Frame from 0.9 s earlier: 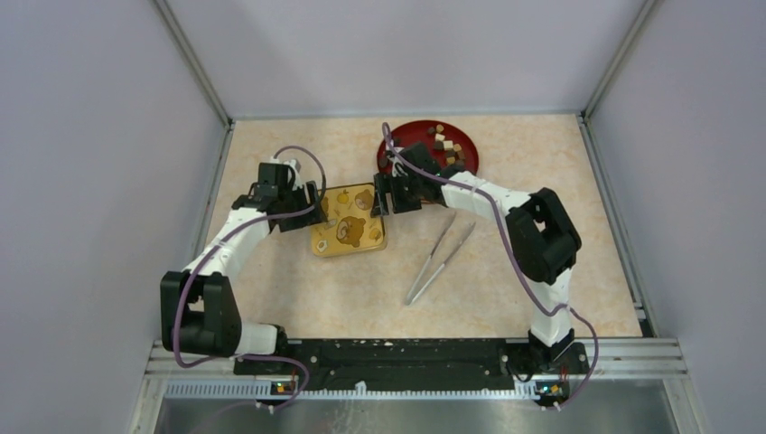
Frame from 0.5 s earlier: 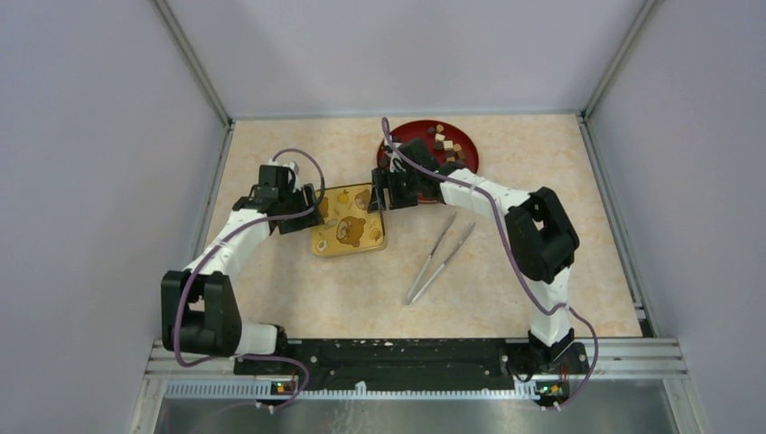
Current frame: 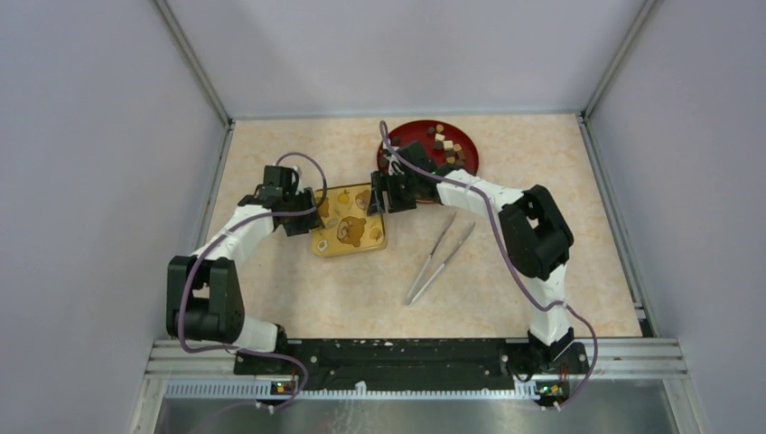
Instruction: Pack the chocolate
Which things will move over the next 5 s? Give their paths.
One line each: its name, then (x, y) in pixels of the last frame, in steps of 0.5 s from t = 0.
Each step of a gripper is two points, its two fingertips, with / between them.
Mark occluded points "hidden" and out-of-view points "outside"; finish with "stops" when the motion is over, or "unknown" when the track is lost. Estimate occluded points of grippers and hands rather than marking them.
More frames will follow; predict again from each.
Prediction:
robot's left gripper: (308, 230)/(323, 226) (316, 224)/(321, 223) (315, 217)/(323, 214) (316, 207)/(323, 204) (317, 193)/(324, 190) (320, 186)/(327, 184) (321, 187)/(327, 184) stops
robot's right gripper: (367, 214)/(387, 212) (368, 214)/(386, 212) (366, 209)/(384, 207) (367, 201)/(385, 199) (373, 197)/(388, 195) (368, 186)/(375, 185) (367, 180)/(372, 180) (375, 184)/(380, 183) (379, 200)/(383, 199) (375, 185)/(380, 184) (381, 210)/(385, 209)

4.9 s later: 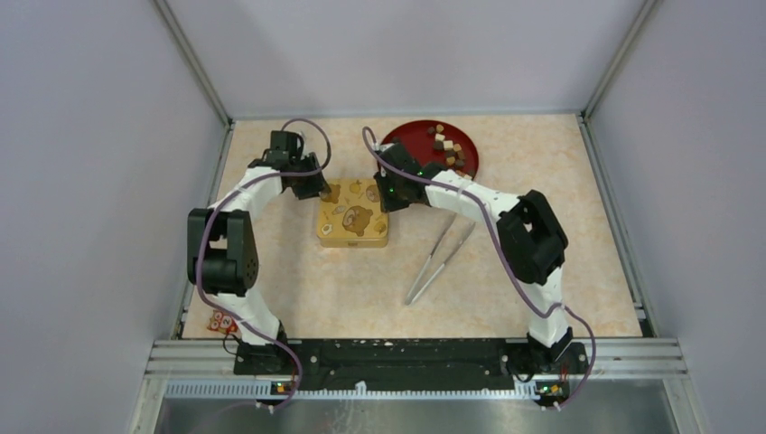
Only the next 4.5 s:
robot's left gripper: (320, 194)/(330, 190) (314, 177)/(326, 172) (317, 176)/(329, 172) (334, 189)/(342, 185) (326, 179)/(335, 175) (331, 183)/(340, 179) (323, 177)/(333, 173) (328, 184)/(338, 180) (294, 159)/(319, 153) (276, 206)/(310, 198)
robot's right gripper: (381, 210)/(386, 209) (367, 212)/(371, 210) (370, 200)/(375, 199) (365, 185)/(368, 184) (366, 180)/(369, 180) (366, 185)/(369, 185) (364, 170)/(368, 169) (366, 183)/(370, 182) (389, 145)/(417, 143) (457, 190)/(494, 189)

